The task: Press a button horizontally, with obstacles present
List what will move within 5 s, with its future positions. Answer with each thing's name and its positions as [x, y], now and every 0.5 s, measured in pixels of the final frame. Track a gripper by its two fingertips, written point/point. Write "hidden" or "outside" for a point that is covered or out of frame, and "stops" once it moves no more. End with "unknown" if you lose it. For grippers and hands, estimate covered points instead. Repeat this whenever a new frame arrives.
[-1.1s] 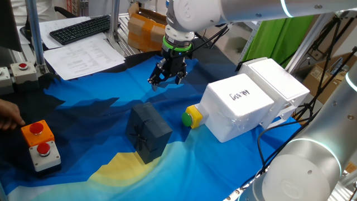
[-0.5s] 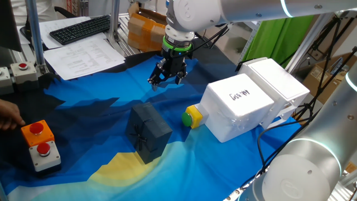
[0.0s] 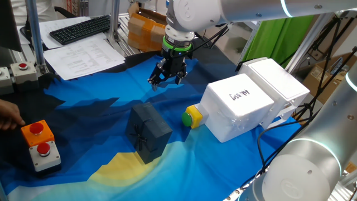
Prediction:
gripper: [154, 90]/[175, 83] [154, 90]/[175, 84] [159, 92]/[170, 90] [164, 92]/[165, 92] [166, 96]/[166, 96] [171, 103]/[171, 103] [174, 107]/[174, 107] [174, 110]/[174, 110] [174, 115]/[174, 115] stops

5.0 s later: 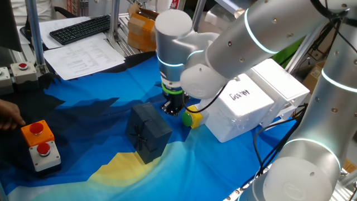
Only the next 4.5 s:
gripper: [175, 116]/[175, 116] [175, 116]/[175, 116] [174, 116]/[174, 116] [176, 116]/[176, 116] [180, 116]/[180, 116] [184, 118]/[184, 118] [184, 118]/[184, 118] [178, 114]/[178, 114] [181, 108]/[181, 108] [181, 103]/[181, 103]

